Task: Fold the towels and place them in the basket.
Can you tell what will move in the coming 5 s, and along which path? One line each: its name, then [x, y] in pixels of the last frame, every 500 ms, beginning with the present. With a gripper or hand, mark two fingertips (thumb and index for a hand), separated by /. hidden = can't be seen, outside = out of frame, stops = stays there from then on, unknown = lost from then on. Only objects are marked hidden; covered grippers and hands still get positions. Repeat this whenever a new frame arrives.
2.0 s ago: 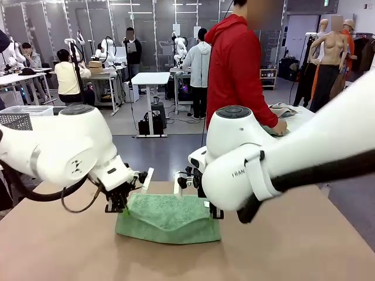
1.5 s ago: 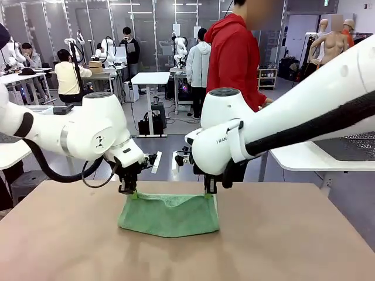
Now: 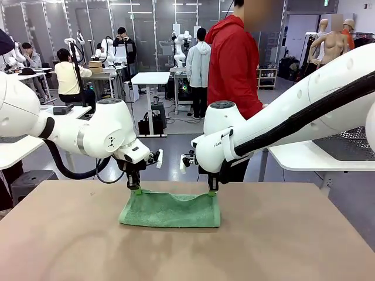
hand on the left: outside outside outside [287, 144]/[287, 150] [305, 152]/[305, 159] [294, 152]/[292, 159] outside outside outside outside outside
robot's left gripper: [139, 193]/[139, 192] [137, 197]/[138, 192] [133, 194]/[133, 181] [108, 189]/[115, 175] [89, 187]/[99, 174] [99, 187]/[109, 174] [96, 174]/[106, 163] stops
robot's right gripper: [212, 193]/[212, 194] [212, 193]/[212, 195] [212, 185]/[212, 196] [220, 183]/[218, 194] [238, 191]/[227, 198] [235, 197]/[215, 190] [235, 199]/[215, 192] [235, 198]/[215, 191] [226, 203]/[204, 198] [230, 210]/[207, 207] [228, 208]/[207, 205]

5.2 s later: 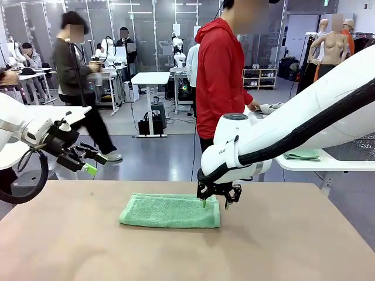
green towel: [171, 211] [171, 211] [171, 211] [171, 211] [172, 211] [177, 211] [196, 210] [193, 209] [182, 210] [176, 210] [175, 210]
hand on the left: outside outside [254, 129]/[251, 134] [272, 100]/[272, 108] [274, 88]/[277, 100] [277, 90]/[278, 96] [276, 95]/[278, 101] [281, 107]/[280, 112] outside [285, 65]/[288, 67] outside
hand on the right: [255, 110]/[261, 108] [260, 104]/[265, 101] [267, 74]/[274, 70] [263, 79]/[269, 76] [269, 85]/[276, 83] [276, 84]/[284, 86] [271, 87]/[276, 87] [265, 91]/[269, 91] [258, 96]/[262, 95] outside outside
robot's right gripper: [226, 209]/[205, 206] [225, 210]/[205, 208] [224, 213]/[206, 211] [221, 214]/[209, 213] [215, 213]/[211, 212] [216, 212]/[216, 212] [238, 210]/[236, 209] [229, 195]/[228, 195] [196, 192]/[194, 192] [172, 195]/[170, 195] [167, 196]/[164, 196]

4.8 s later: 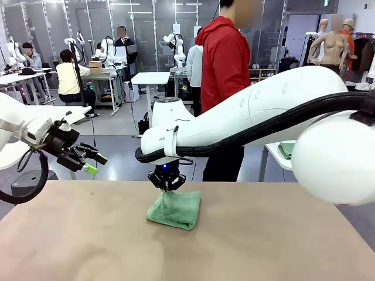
hand on the right: outside outside outside outside outside outside outside outside [265, 102]/[272, 101] [273, 109]/[282, 108] [272, 114]/[280, 112]
robot's right gripper: [167, 196]/[166, 196] [168, 195]/[158, 192] [171, 193]/[157, 188] [201, 205]/[178, 201] [221, 206]/[197, 201] [221, 207]/[197, 201] [221, 207]/[197, 201] [219, 206]/[196, 200] [206, 210]/[185, 201] [204, 213]/[185, 203] [202, 214]/[183, 204]

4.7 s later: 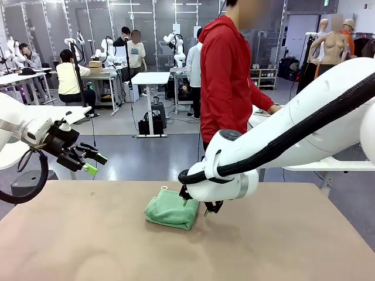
green towel: [173, 209] [173, 209] [173, 209] [172, 209] [172, 209] [178, 207] [210, 199] [245, 197] [274, 200] [286, 201] [286, 201]
hand on the left: outside outside outside outside outside [265, 121]/[265, 127] [280, 121]/[283, 126] outside [299, 147]/[298, 156] [265, 152]/[262, 160] [251, 150]/[247, 158]
hand on the right: [275, 113]/[284, 111] [269, 115]/[278, 113] outside outside outside outside outside outside [277, 128]/[285, 133] [266, 124]/[272, 125] [260, 112]/[266, 111]
robot's right gripper: [205, 215]/[186, 205] [200, 213]/[183, 203] [194, 211]/[187, 207] [190, 209]/[190, 208] [191, 208]/[189, 208] [193, 208]/[191, 207] [225, 197]/[224, 197] [257, 193]/[256, 192] [295, 201]/[294, 200] [301, 199]/[299, 199] [311, 188]/[299, 188]

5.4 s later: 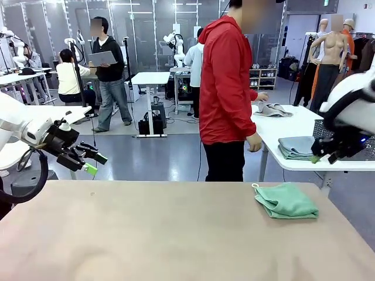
white towel: [274, 110] [282, 95] [290, 79] [197, 129] [159, 148] [169, 148] [181, 153] [173, 191] [165, 228] [163, 233] [163, 232]
hand on the left: [261, 144]/[257, 151] [244, 137]/[244, 144] [228, 130]/[231, 137] [185, 119]/[179, 127] [156, 126]/[148, 130] [146, 126]/[142, 133] [141, 130]/[140, 140] [140, 159]/[133, 169] [140, 188]/[126, 198] [138, 177]/[127, 184] [145, 165]/[140, 174]
hand on the right: [262, 100]/[268, 98] [268, 82]/[272, 85] [274, 63]/[275, 72] [203, 97]/[202, 108] [169, 113]/[171, 119] [192, 121]/[195, 129] [219, 133]/[222, 143] [214, 164]/[217, 172] [209, 194]/[211, 200] [209, 178]/[216, 185] [226, 159]/[236, 165]
robot's left gripper: [96, 173]/[106, 162] [96, 173]/[106, 162] [96, 172]/[106, 162] [96, 172]/[106, 162] [96, 172]/[106, 162] [96, 172]/[106, 162] [96, 172]/[106, 162] [96, 172]/[106, 162] [96, 172]/[106, 162] [96, 172]/[106, 162] [89, 156]/[98, 142]
robot's right gripper: [328, 163]/[313, 161] [348, 154]/[329, 153] [350, 155]/[331, 154] [350, 155]/[331, 155] [350, 155]/[331, 155] [350, 155]/[331, 155] [350, 155]/[331, 155] [358, 154]/[327, 153] [358, 154]/[326, 153] [358, 154]/[327, 153] [349, 140]/[319, 143]

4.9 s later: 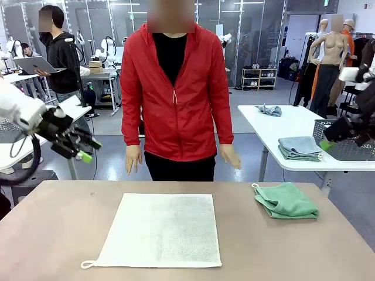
hand on the left: [141, 164]/[136, 173] [158, 171]/[154, 179] [173, 169]/[168, 175] [206, 158]/[203, 163] outside outside outside outside outside [299, 94]/[299, 102] [286, 114]/[284, 122]
hand on the right: [226, 162]/[236, 168] [226, 147]/[234, 153] [229, 126]/[235, 131] outside outside outside outside outside outside [279, 85]/[286, 87] outside
robot's left gripper: [91, 164]/[101, 151] [82, 137]/[93, 119] [87, 152]/[101, 132] [85, 172]/[100, 152] [84, 176]/[98, 156] [84, 177]/[99, 157] [86, 180]/[100, 159] [88, 219]/[99, 193] [89, 243]/[100, 216] [92, 252]/[104, 225] [92, 253]/[105, 226]
robot's right gripper: [355, 148]/[324, 149] [289, 106]/[269, 123] [236, 117]/[232, 141] [224, 139]/[229, 164] [221, 151]/[226, 173] [221, 150]/[225, 173] [220, 154]/[224, 176] [217, 184]/[217, 209] [213, 212]/[213, 238] [210, 233]/[211, 258] [210, 233]/[211, 259]

